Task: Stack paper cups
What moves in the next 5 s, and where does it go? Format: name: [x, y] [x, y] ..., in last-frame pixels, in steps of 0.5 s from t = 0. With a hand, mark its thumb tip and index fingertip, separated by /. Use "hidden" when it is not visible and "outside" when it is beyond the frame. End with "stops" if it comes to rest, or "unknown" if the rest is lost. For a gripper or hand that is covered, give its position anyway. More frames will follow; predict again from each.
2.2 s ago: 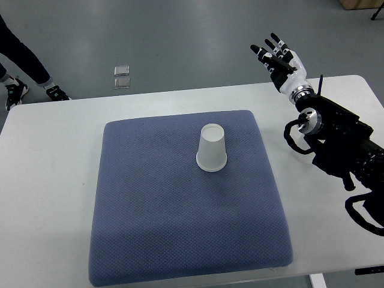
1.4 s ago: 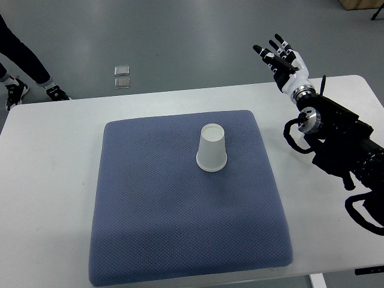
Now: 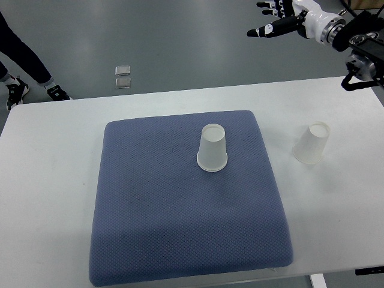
white paper cup: [311, 143] [311, 143] [311, 143] [311, 143] [311, 143] [311, 143] [311, 145] [311, 145] [300, 110] [259, 85] [244, 96]
five-fingered robot hand: [248, 34]/[257, 4] [291, 94]/[262, 54] [319, 125]/[283, 94] [325, 148]/[288, 121] [329, 151]/[294, 124] [324, 149]/[294, 126] [320, 149]/[298, 134] [318, 149]/[299, 137] [308, 114]/[289, 102] [269, 88]/[246, 79] [254, 99]/[230, 90]

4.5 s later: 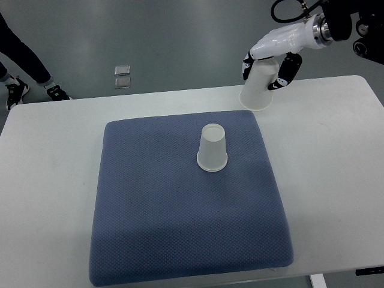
white paper cup: [259, 85] [244, 96] [229, 107] [214, 118] [212, 135] [211, 145] stops
five-fingered robot hand: [269, 88]/[245, 79] [254, 99]/[230, 90] [239, 109]/[214, 102] [224, 120]/[199, 114] [229, 124]/[191, 111] [232, 127]/[187, 109] [237, 117]/[197, 93] [228, 87]/[204, 48] [217, 38]/[225, 11] [225, 34]/[243, 14] [238, 48]/[257, 31]

